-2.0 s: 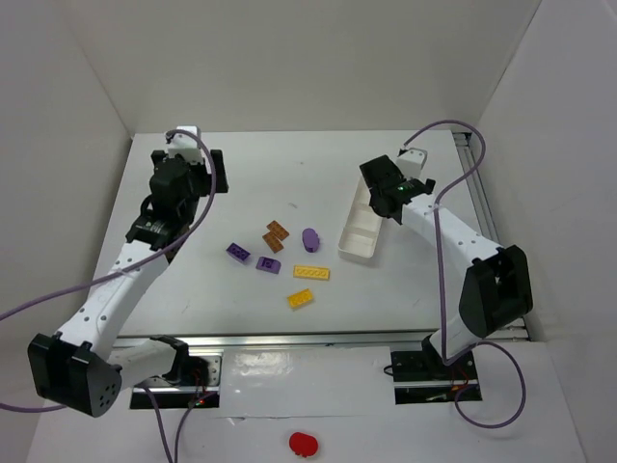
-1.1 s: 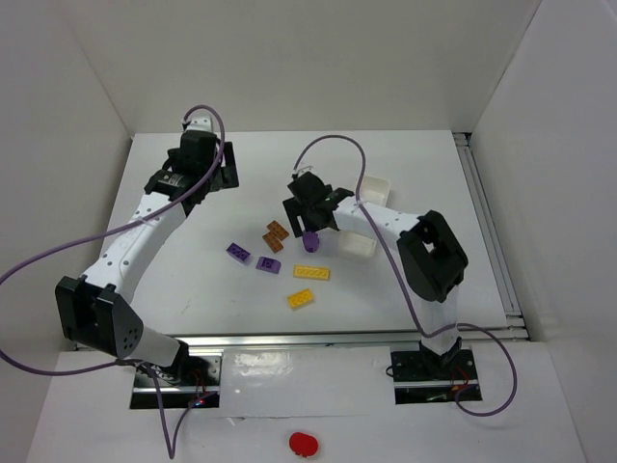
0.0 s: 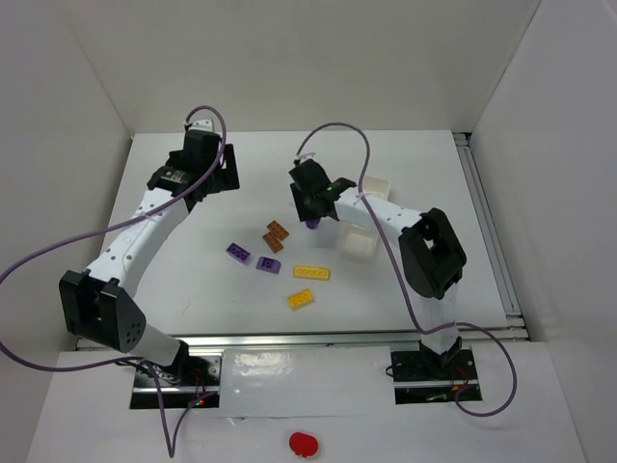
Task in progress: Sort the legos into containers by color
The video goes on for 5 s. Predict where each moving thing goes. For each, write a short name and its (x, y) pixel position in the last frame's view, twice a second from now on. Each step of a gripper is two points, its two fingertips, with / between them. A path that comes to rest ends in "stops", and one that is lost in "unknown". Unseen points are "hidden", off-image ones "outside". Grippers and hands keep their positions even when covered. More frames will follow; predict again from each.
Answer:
rounded purple lego: (312, 218) (368, 182) hidden (373, 195) (373, 195) (373, 195) (373, 195) hidden hidden (376, 196) (376, 196)
purple lego with printed side: (268, 264) (268, 264) (268, 264) (268, 264) (268, 264) (268, 264) hidden hidden (370, 197) (363, 195) (362, 195)
robot's left gripper: (196, 183)/(230, 179) (204, 187)/(238, 184) (205, 189)/(239, 186) (200, 190)/(234, 185) (192, 191)/(226, 185) (188, 191)/(222, 184) (188, 191)/(222, 184) (189, 191)/(223, 184) (189, 191)/(223, 185) (190, 192)/(224, 185) (187, 196)/(220, 188)
robot's right gripper: (306, 213)/(320, 209) (366, 175)/(380, 176) (346, 182)/(370, 182) (280, 242)/(304, 230) (266, 262)/(285, 247) (267, 269)/(278, 258) (275, 244)/(285, 237) (362, 190)/(374, 192) (367, 187)/(378, 189) (366, 189)/(374, 191) (292, 206)/(312, 200)

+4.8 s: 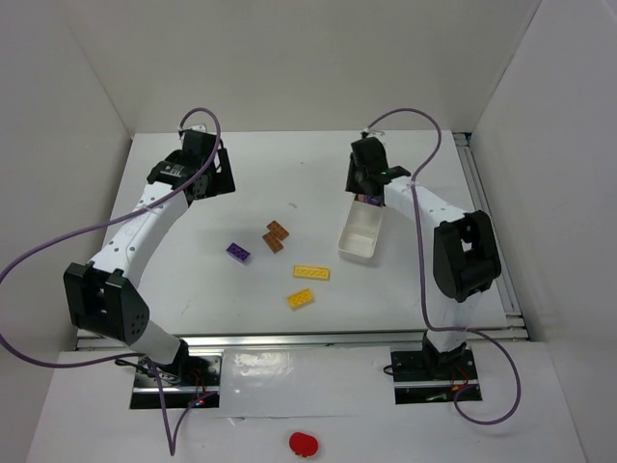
rectangular purple lego: (238, 253) (238, 253) (238, 253) hidden (370, 193) stops
long yellow lego: (311, 273) (311, 273) (311, 273) (311, 273) (311, 273) (311, 273) (311, 273) (311, 273) (311, 273) (320, 276) (324, 278)
robot's left gripper: (191, 192)/(224, 186) (158, 207)/(188, 190) (148, 214)/(174, 192) (155, 213)/(181, 192) (211, 207)/(241, 199) (216, 207)/(246, 202) (218, 206)/(249, 201) (199, 203)/(230, 195) (194, 209)/(225, 200) stops
robot's right gripper: (349, 185)/(359, 186) (240, 255)/(258, 237) (235, 257)/(247, 243) (253, 222)/(262, 216) (364, 174)/(375, 176) (367, 191)/(379, 193) (363, 182)/(383, 186) (284, 228)/(308, 220) (275, 245)/(295, 235) (302, 279)/(323, 265) (300, 275)/(323, 260)

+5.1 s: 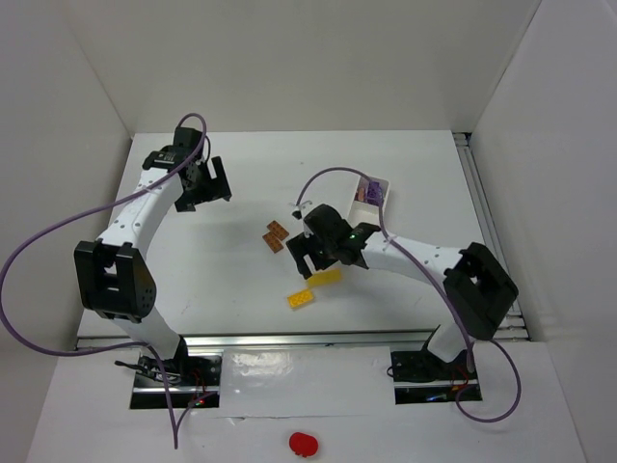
long yellow lego: (324, 278) (323, 278) (323, 269) (324, 259) (340, 242) (351, 237) (352, 245) hidden (352, 243) stops
robot's right gripper: (300, 270)/(323, 256) (323, 289)/(347, 276) (314, 274)/(336, 260) (311, 268)/(319, 263) (334, 214)/(344, 210) (344, 227)/(354, 223) (336, 233)/(359, 221) (299, 269)/(318, 251) (300, 306)/(315, 283) (296, 297)/(309, 278) (300, 300)/(311, 286)

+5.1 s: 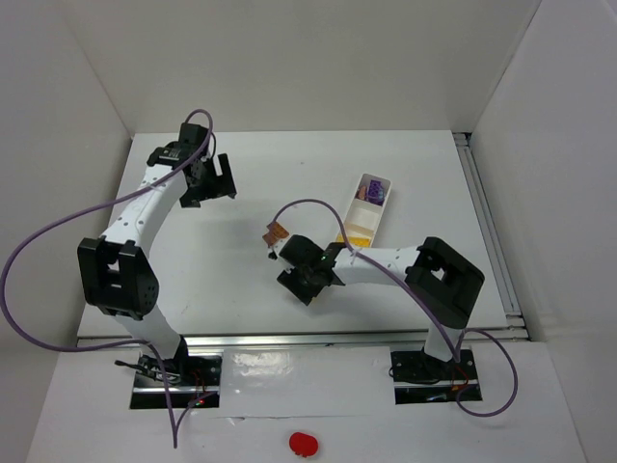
robot's left gripper: (200, 205)/(231, 196) (210, 208)/(242, 201) (217, 220)/(248, 214) (219, 220)/(250, 215) (221, 222)/(252, 217) (211, 219)/(243, 212) (196, 219)/(227, 208) (186, 221)/(217, 209) stops
robot's right gripper: (301, 299)/(310, 287) (305, 258)/(315, 251) (348, 224)/(359, 220) (357, 230)/(368, 227) (350, 236)/(372, 229) (295, 239)/(316, 228) (269, 243)/(289, 232) (264, 248)/(283, 238) (270, 249)/(277, 244) (301, 229)/(311, 224) (363, 218)/(373, 217)

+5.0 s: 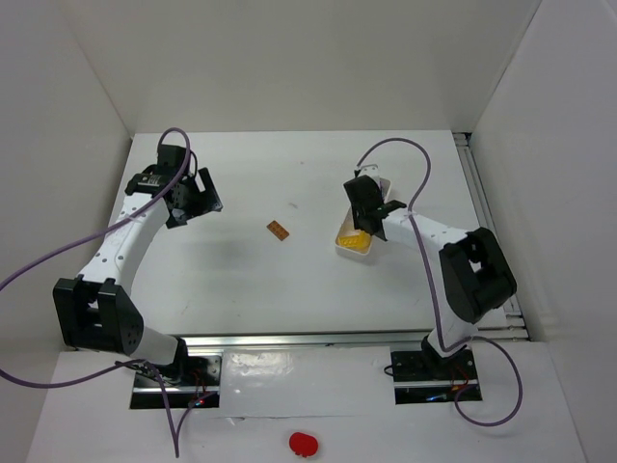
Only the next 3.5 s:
brown lego: (278, 230) (278, 230) (278, 230) (278, 230) hidden hidden hidden (363, 221)
robot's right gripper: (364, 219)/(374, 218) (361, 217)/(375, 215) (336, 204)/(355, 200) (276, 242)/(295, 230) (274, 233)/(281, 229) (327, 198)/(337, 196) (364, 206)/(374, 206) (354, 209)/(377, 210)

